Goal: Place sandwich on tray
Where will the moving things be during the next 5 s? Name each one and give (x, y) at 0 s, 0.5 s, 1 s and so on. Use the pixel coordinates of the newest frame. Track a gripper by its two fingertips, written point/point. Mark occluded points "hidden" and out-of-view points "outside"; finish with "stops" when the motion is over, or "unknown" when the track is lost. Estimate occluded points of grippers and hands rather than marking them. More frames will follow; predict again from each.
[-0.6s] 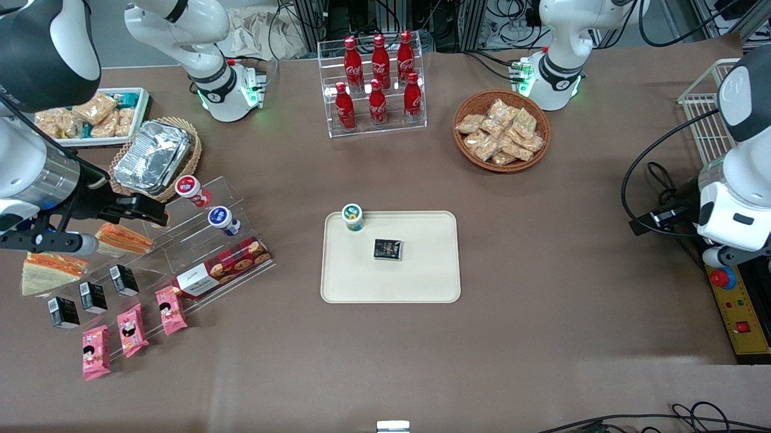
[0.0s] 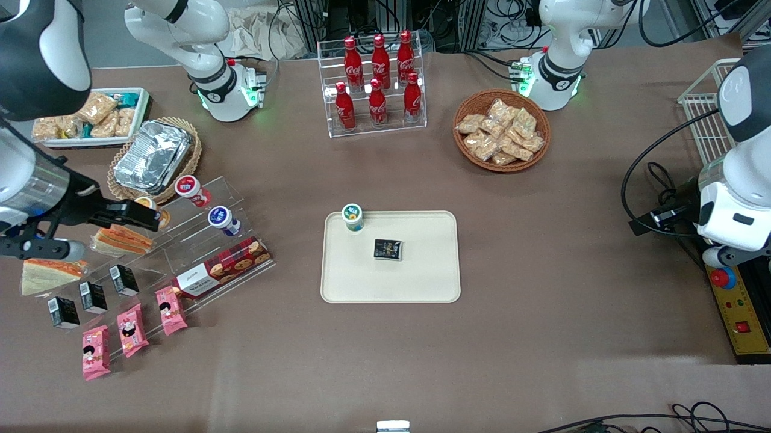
wrapped triangular sandwich: (49, 272) (49, 272) (49, 272) (49, 272) (49, 272) (49, 272) (49, 272) (49, 272) (50, 272) (48, 275) (66, 280)
gripper: (113, 224)/(156, 227) (77, 227)/(119, 233) (44, 225)/(85, 235) outside/(30, 232) outside/(12, 255) (4, 240)/(14, 273) (17, 246)/(23, 279) (32, 247)/(37, 279) (42, 257)/(44, 281) (43, 262)/(45, 280) (26, 273)/(30, 288)

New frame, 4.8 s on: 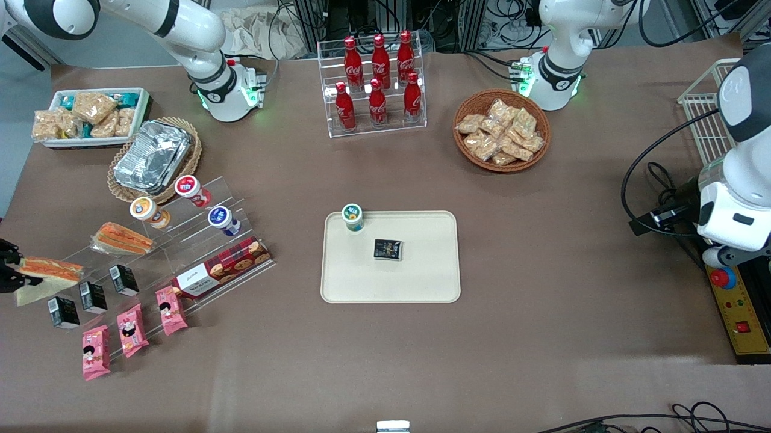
wrapped triangular sandwich: (45, 278) (89, 282) (133, 285) (191, 287) (302, 286) (365, 285) (385, 282) (393, 280) stops
gripper: (38, 267)/(40, 282) (40, 271)/(47, 286) (97, 269)/(112, 279) (175, 267)/(196, 268) (286, 270)/(307, 259) (345, 276)/(356, 260) (359, 284)/(363, 268) (374, 283)/(377, 266) (379, 282)/(387, 254) (361, 278)/(380, 250) (254, 290)/(288, 264)

